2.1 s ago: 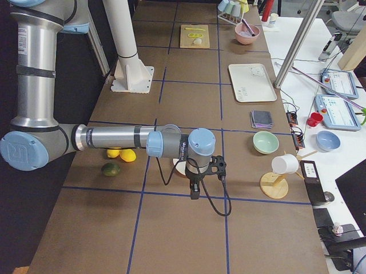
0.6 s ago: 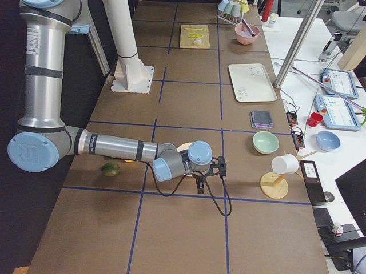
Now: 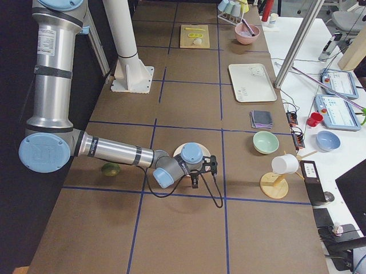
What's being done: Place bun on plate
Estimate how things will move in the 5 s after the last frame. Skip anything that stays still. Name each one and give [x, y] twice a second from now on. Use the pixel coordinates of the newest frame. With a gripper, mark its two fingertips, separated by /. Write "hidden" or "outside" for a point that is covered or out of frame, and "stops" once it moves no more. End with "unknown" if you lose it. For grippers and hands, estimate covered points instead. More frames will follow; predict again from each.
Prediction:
round cream plate: [192, 159] [196, 147] [200, 135] [205, 109] [207, 83] [202, 80] [198, 77] stops
robot's right gripper: [194, 169]/[194, 184] [193, 173]/[193, 179] [202, 156]/[202, 157] [213, 117]/[213, 118] [207, 91]/[207, 92] [198, 87]/[198, 87] [198, 84]/[198, 89] [213, 85]/[213, 97] [222, 118]/[227, 132] [209, 159]/[216, 177] [186, 185]/[189, 206]

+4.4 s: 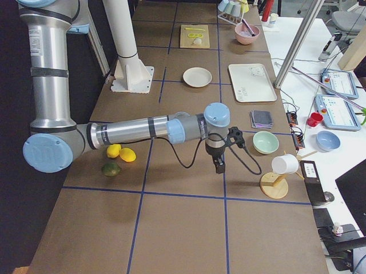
small white bun: [197, 41] [197, 41] [197, 41] [197, 41] [197, 41] [197, 41] [197, 41] [197, 41] [199, 42] [201, 42] [200, 51]
robot's left gripper: outside outside outside outside/[211, 3] [211, 8]/[210, 12] [207, 21]/[206, 25] [202, 33]/[200, 38] [198, 40]/[195, 45] [197, 42]/[196, 45] [199, 44]/[198, 45] [198, 56]/[198, 57]
robot's right gripper: [211, 155]/[218, 172] [188, 183]/[191, 204] [185, 185]/[187, 207] [185, 183]/[187, 205] stops

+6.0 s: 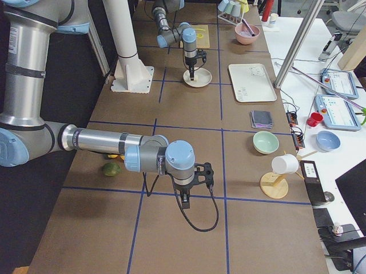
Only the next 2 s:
robot's left gripper: [193, 76]/[193, 81] [194, 72]/[194, 80] [201, 51]/[199, 58] [212, 17]/[208, 23] outside/[207, 3]

